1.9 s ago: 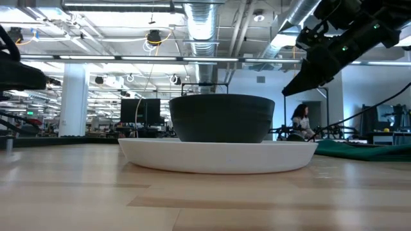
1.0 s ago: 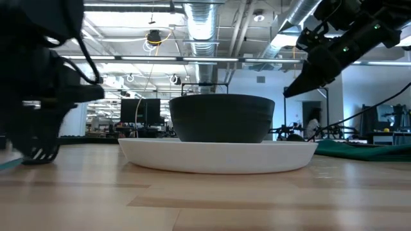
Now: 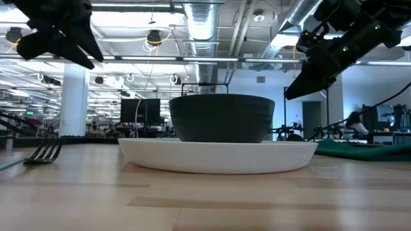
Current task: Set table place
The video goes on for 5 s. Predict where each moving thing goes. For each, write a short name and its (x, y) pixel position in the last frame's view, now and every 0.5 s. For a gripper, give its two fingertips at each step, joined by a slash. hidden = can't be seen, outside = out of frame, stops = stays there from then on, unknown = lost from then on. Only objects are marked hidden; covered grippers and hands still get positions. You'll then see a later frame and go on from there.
fork with teal handle: (29, 158) (29, 158) (29, 158) (29, 158) (29, 158) (29, 158) (29, 158) (27, 159) (67, 120) (118, 70) (174, 31)
robot's left gripper: (94, 68)/(101, 62) (81, 83)/(83, 73) (63, 119)/(65, 109) (59, 124)/(58, 115) (56, 132)/(55, 123) (56, 142)/(55, 133) (55, 140)/(53, 130) (63, 156)/(61, 149) (68, 146)/(68, 146) (106, 51)/(106, 51) (167, 16)/(167, 16)
robot's right gripper: (285, 95)/(287, 98) (277, 84)/(281, 90) (274, 80)/(279, 88) (271, 62)/(274, 74) (270, 51)/(271, 65) (270, 51)/(271, 65) (270, 51)/(271, 65) (270, 51)/(271, 65) (270, 51)/(271, 65) (269, 50)/(271, 66) (274, 16)/(272, 41)

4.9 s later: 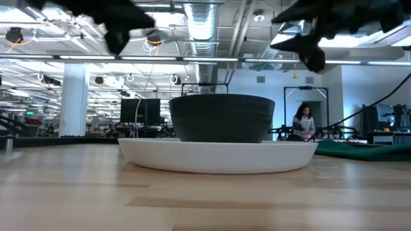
fork with teal handle: (158, 31) (236, 32) (302, 33) (303, 43) (310, 42) (317, 44) (334, 65) (347, 98) (341, 124) (335, 146) (331, 147)
robot's left gripper: (154, 25)/(154, 25) (223, 30)/(223, 30) (275, 23)/(275, 23) (279, 26)/(279, 26) (283, 22)/(283, 22) (283, 21)/(283, 20) (272, 24)/(273, 16) (238, 74)/(239, 70) (194, 72)/(194, 69) (172, 65)/(172, 61) (170, 67)/(170, 63)
robot's right gripper: (271, 24)/(270, 48) (293, 10)/(287, 40) (288, 27)/(287, 53) (281, 26)/(281, 49) (279, 29)/(279, 34) (280, 33)/(280, 34) (289, 52)/(289, 53) (303, 98)/(304, 99) (301, 115)/(302, 116) (295, 137)/(295, 138) (298, 155)/(299, 156)

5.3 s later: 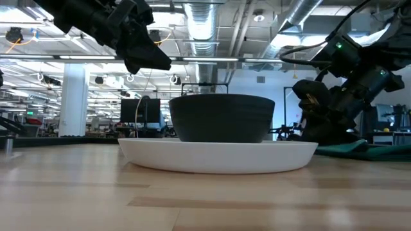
fork with teal handle: (329, 147) (334, 159) (335, 161) stops
robot's left gripper: (170, 67)/(170, 63) (168, 70)/(168, 66) (166, 69)/(165, 65) (165, 68)/(164, 64) (164, 69)/(163, 65) (163, 67)/(162, 63) (160, 70)/(158, 65) (156, 68)/(153, 63) stops
robot's right gripper: (300, 157)/(303, 160) (300, 156)/(304, 161) (295, 151)/(306, 163) (299, 156)/(306, 163) (301, 158)/(307, 163) (301, 158)/(308, 164) (304, 159)/(311, 165) (309, 160)/(317, 166) (324, 161)/(332, 169) (346, 156)/(355, 166) (366, 154)/(376, 165)

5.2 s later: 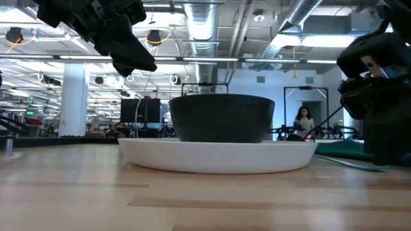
robot's left gripper: (155, 68)/(153, 62) (155, 68)/(153, 62) (155, 68)/(153, 63) (155, 69)/(152, 63) (157, 71)/(155, 66) (157, 73)/(155, 69) (153, 79)/(151, 76) (152, 80)/(148, 79) stops
robot's right gripper: (365, 151)/(375, 162) (363, 148)/(373, 159) (362, 165)/(372, 174) (360, 159)/(369, 166) (292, 101)/(297, 107) (286, 124)/(292, 128) (281, 144)/(292, 150) (275, 141)/(290, 150) (278, 143)/(289, 149) (282, 145)/(285, 147) (285, 147)/(285, 147)

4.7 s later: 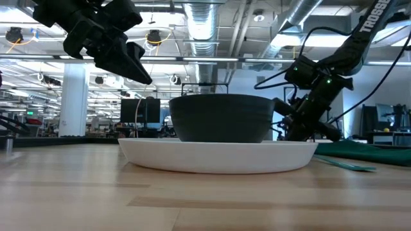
spoon with teal handle: hidden hidden hidden (194, 67) (187, 59) (191, 72) (193, 76) (194, 73) (196, 69) stops
robot's left gripper: (150, 82)/(147, 82) (151, 82)/(147, 82) (152, 83)/(150, 84) (150, 85)/(148, 86) (147, 86)/(145, 87) (156, 73)/(154, 74) (159, 76)/(157, 76) (165, 66)/(163, 66) (169, 56)/(169, 53) (173, 51)/(173, 46) (171, 55)/(172, 50)
robot's right gripper: (285, 146)/(285, 147) (284, 147)/(284, 147) (260, 125)/(260, 125) (228, 81)/(228, 81) (225, 68)/(225, 68) (231, 79)/(231, 79) (233, 84)/(233, 84) (233, 84)/(233, 84) (232, 85)/(232, 85) (232, 85)/(232, 85) (231, 81)/(231, 81)

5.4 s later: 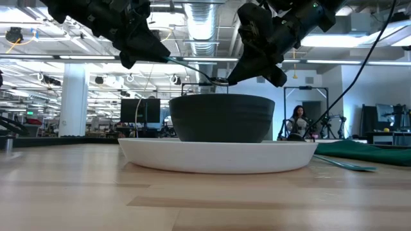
spoon with teal handle: (196, 70) (197, 70) (197, 67) (196, 60) (199, 81) (202, 101) (203, 109) hidden hidden hidden hidden
robot's left gripper: (168, 60)/(169, 55) (169, 56)/(169, 56) (168, 52)/(168, 52) (165, 34)/(165, 34) (167, 47)/(167, 47) (178, 83)/(178, 83) (183, 87)/(184, 85) (184, 94)/(185, 92) (188, 89)/(190, 84) (169, 43)/(172, 40) (126, 47)/(129, 44)
robot's right gripper: (230, 80)/(230, 80) (230, 80)/(230, 80) (232, 79)/(233, 82) (233, 74)/(237, 89) (242, 90)/(249, 101) (245, 92)/(251, 102) (247, 94)/(252, 103) (247, 94)/(252, 103) (247, 94)/(253, 103) (253, 52)/(257, 60) (292, 27)/(293, 37)

